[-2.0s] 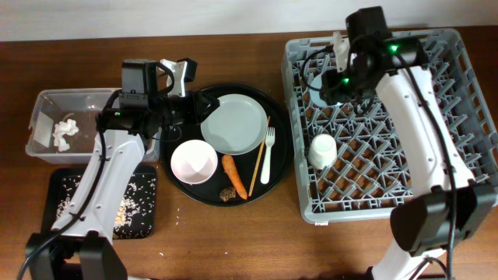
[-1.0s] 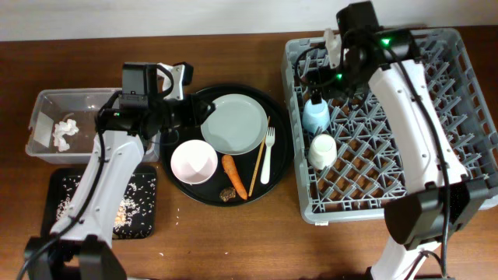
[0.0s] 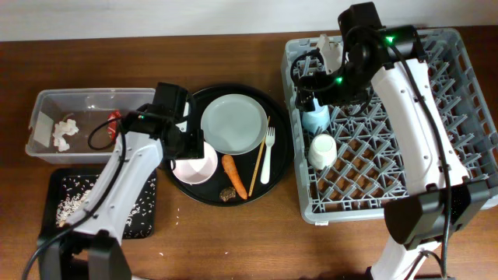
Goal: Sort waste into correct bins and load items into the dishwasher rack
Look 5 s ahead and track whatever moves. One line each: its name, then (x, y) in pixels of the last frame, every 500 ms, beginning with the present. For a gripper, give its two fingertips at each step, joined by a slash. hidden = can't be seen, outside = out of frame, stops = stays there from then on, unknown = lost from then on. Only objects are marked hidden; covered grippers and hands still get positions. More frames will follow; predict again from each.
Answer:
pink bowl: (194, 162) (200, 158) (205, 155) (239, 137) (265, 124) (309, 99) (353, 74) (384, 57) (379, 62) (409, 64) (392, 71)
robot's left gripper: (171, 150)/(199, 148) (175, 166)/(194, 165) (184, 158)/(184, 158) (227, 117)/(227, 117) (243, 121)/(243, 121) (228, 104)/(254, 107) (189, 114)/(223, 113) stops
robot's right gripper: (297, 105)/(332, 100) (297, 106)/(332, 100) (297, 106)/(332, 101) (261, 122)/(293, 111) (284, 115)/(285, 114) (288, 99)/(288, 99) (419, 33)/(419, 33) (391, 51)/(391, 51) (384, 52)/(384, 52) (414, 50)/(414, 50) (367, 68)/(384, 50)

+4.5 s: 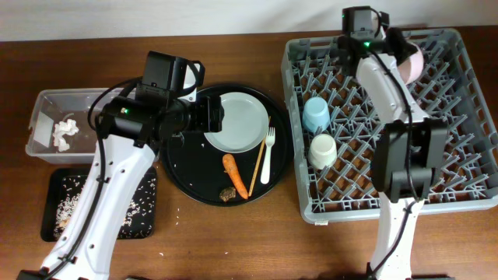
pink bowl: (409, 64) (392, 71) (375, 79) (371, 80) (374, 73) (375, 70) (376, 69) (376, 67) (376, 67) (374, 70) (373, 73)
grey dishwasher rack: (393, 124) (392, 124) (390, 124) (390, 124) (392, 118) (393, 115) (392, 114) (391, 113) (391, 113) (391, 116) (390, 118)
white cup: (322, 151) (324, 154) (326, 157) (326, 157) (328, 147) (327, 143) (325, 141) (323, 138) (323, 138) (321, 141) (321, 145)
robot's left gripper: (189, 113)/(222, 112) (187, 113)/(221, 113) (187, 113)/(221, 113) (185, 118)/(220, 118) (185, 119)/(219, 119) (185, 120)/(219, 119) (184, 121)/(218, 120) stops
robot's right gripper: (414, 50)/(414, 50) (367, 68)/(384, 50) (348, 57)/(382, 43) (293, 94)/(303, 91) (295, 89)/(296, 89) (292, 76)/(296, 76) (379, 102)/(385, 103) (294, 122)/(312, 119) (293, 116)/(305, 115) (299, 119)/(300, 119) (295, 124)/(299, 125)

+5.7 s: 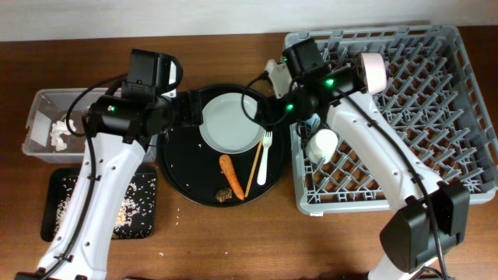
pale grey plate: (232, 123) (232, 123) (231, 118) (229, 109) (237, 107) (244, 102) (391, 70) (396, 94) (402, 117) stops
robot's left gripper: (163, 110)/(198, 106) (164, 112)/(198, 108) (205, 127)/(205, 127) (191, 109)/(191, 109) (197, 108)/(197, 108) (202, 101)/(202, 101) (178, 105)/(216, 99) (172, 111)/(212, 104) (172, 110)/(211, 104) (127, 114)/(170, 104) (127, 115)/(170, 106)
robot's right gripper: (256, 120)/(276, 113) (251, 101)/(273, 94) (274, 100)/(299, 94) (268, 103)/(294, 97) (270, 101)/(274, 100) (281, 94)/(281, 94) (441, 70)/(441, 70) (449, 89)/(449, 89) (405, 98)/(446, 91) (241, 126)/(278, 120) (259, 154)/(271, 153)

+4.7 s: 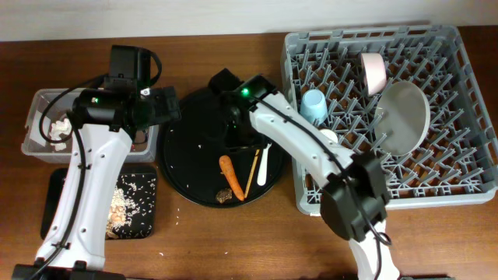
white plastic fork: (265, 157) (265, 157) (265, 155) (281, 137) (332, 109) (347, 118) (339, 124) stops
wooden chopstick: (256, 158) (256, 158) (256, 158) (256, 158) (256, 158) (256, 158) (256, 158) (256, 158) (255, 159) (319, 123) (356, 105)
robot's right gripper: (237, 148)/(252, 146) (260, 154)/(272, 154) (263, 157)/(269, 158) (269, 141)/(269, 141) (346, 98)/(346, 98) (345, 111)/(352, 110) (287, 104)/(293, 103) (251, 153)/(257, 155) (258, 156)/(258, 157) (323, 96)/(324, 96) (350, 108)/(350, 108)

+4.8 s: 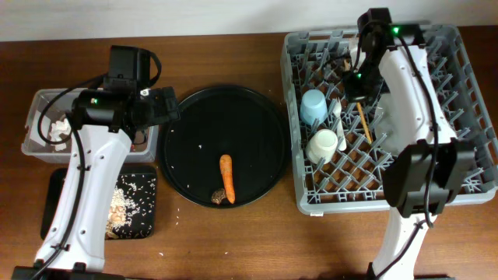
wooden chopstick: (358, 102) (353, 110) (349, 118) (346, 123) stops
orange carrot: (227, 178) (227, 178) (227, 178) (227, 178) (227, 178) (197, 178) (118, 179) (99, 185) (117, 193) stops
robot's left gripper: (126, 116)/(168, 106) (126, 116)/(168, 106) (126, 116)/(168, 106) (131, 101)/(173, 90) (218, 163)/(241, 162) (219, 173)/(235, 171) (146, 141)/(156, 136) (90, 205)/(92, 196) (85, 189)/(93, 169) (192, 167)/(217, 164) (205, 196)/(231, 200)
robot's right gripper: (357, 99)/(357, 99) (345, 104)/(345, 104) (351, 78)/(372, 77) (345, 67)/(387, 65) stops

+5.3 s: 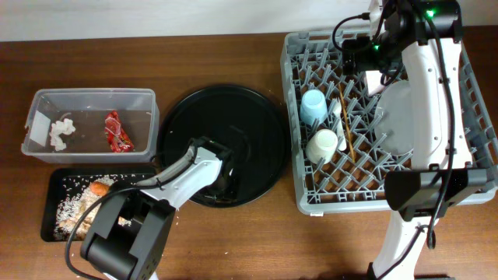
brown food scrap: hidden (100, 196) (100, 208) (100, 215) (100, 215) (100, 215) (100, 215) (100, 215) hidden (100, 215) (100, 215)
robot's left gripper: (216, 197)/(225, 198) (103, 187)/(109, 181) (88, 200)/(109, 165) (125, 129)/(159, 111) (125, 129)/(159, 110) (124, 128)/(158, 110) (124, 128)/(158, 110) (124, 128)/(158, 110) (133, 175)/(170, 166) (128, 179)/(164, 173) (126, 177)/(169, 177)
robot's right gripper: (345, 67)/(386, 65) (345, 67)/(386, 65) (345, 67)/(386, 65) (345, 67)/(386, 65) (419, 126)/(488, 121) (351, 164)/(396, 155) (341, 173)/(382, 165) stops

